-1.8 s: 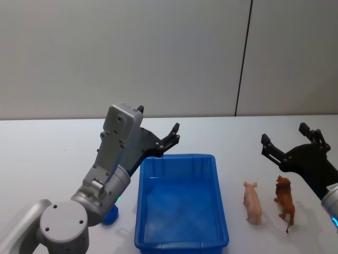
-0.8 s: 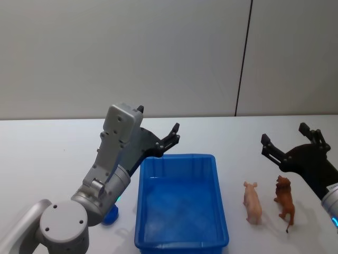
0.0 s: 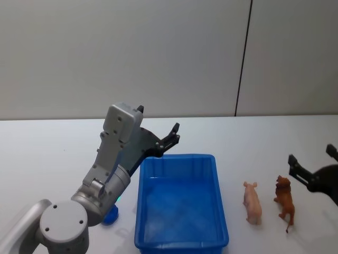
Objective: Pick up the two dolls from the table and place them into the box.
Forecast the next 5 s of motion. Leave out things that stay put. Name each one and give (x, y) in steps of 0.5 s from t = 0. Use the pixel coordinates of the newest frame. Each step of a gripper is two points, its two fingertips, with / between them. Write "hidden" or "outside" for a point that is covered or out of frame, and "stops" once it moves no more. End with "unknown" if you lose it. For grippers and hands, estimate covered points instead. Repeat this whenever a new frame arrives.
brown toy lion: (285, 199) (285, 199) (285, 199) (285, 199) (285, 199) (287, 197) (286, 195) (287, 182) (283, 157) (263, 142) (226, 155)
robot's right gripper: (290, 159)/(326, 149) (291, 181)/(325, 170) (280, 186)/(313, 175) (275, 192)/(307, 183) (271, 196)/(303, 188) (275, 196)/(296, 191) (280, 196)/(291, 193) (280, 185)/(292, 182) (276, 160)/(288, 156) (258, 144)/(269, 139) (219, 158)/(229, 152)

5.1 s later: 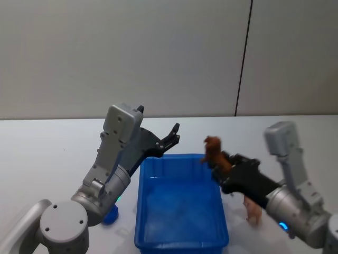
brown toy lion: (218, 158) (189, 188) (172, 205) stops
pink toy pig: (252, 204) (252, 204) (252, 204) (252, 204) (252, 204) (252, 204) (252, 204) (252, 204) (251, 201) (247, 197) (252, 183)
robot's right gripper: (213, 162)/(223, 156) (185, 183)/(201, 171) (185, 178)/(212, 159) (231, 158)/(260, 143) (252, 182)/(281, 168) (261, 222)/(290, 207) (250, 222)/(278, 208) (241, 213)/(269, 200) (234, 207)/(258, 196) (235, 203)/(250, 197) (242, 194)/(254, 189)

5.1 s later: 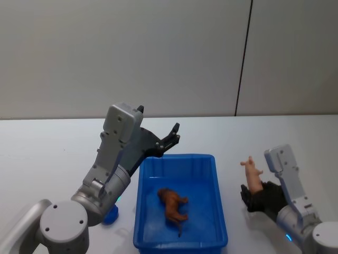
brown toy lion: (172, 205) (172, 205) (172, 205) (170, 205) (164, 204) stops
pink toy pig: (254, 179) (244, 165) (229, 153) (207, 170) (190, 216) stops
robot's left gripper: (142, 107)/(175, 124) (142, 107)/(175, 124) (142, 107)/(175, 124) (142, 107)/(175, 124) (142, 107)/(175, 124) (142, 107)/(175, 124) (142, 107)/(176, 124) (131, 114)/(164, 130) (103, 144)/(137, 155) (84, 182)/(116, 190) (89, 198)/(120, 206)
robot's right gripper: (243, 190)/(255, 185) (245, 164)/(257, 159) (225, 155)/(237, 148) (196, 173)/(208, 164) (169, 199)/(191, 181) (178, 183)/(202, 166) (213, 155)/(240, 142) (258, 132)/(289, 124) (311, 112)/outside outside outside

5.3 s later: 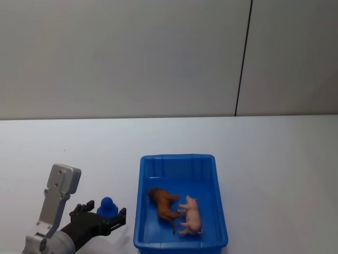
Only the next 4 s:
blue pawn-shaped toy: (108, 212) (108, 212) (108, 212) (108, 212) (107, 207) (102, 190) (108, 160) (130, 150) (158, 180)
robot's left gripper: (93, 201)/(123, 209) (95, 199)/(124, 208) (101, 194)/(129, 203) (98, 202)/(124, 211) (101, 206)/(117, 212) (96, 188)/(109, 193) (102, 155)/(113, 159) (128, 146)/(135, 151) (154, 153)/(163, 160)

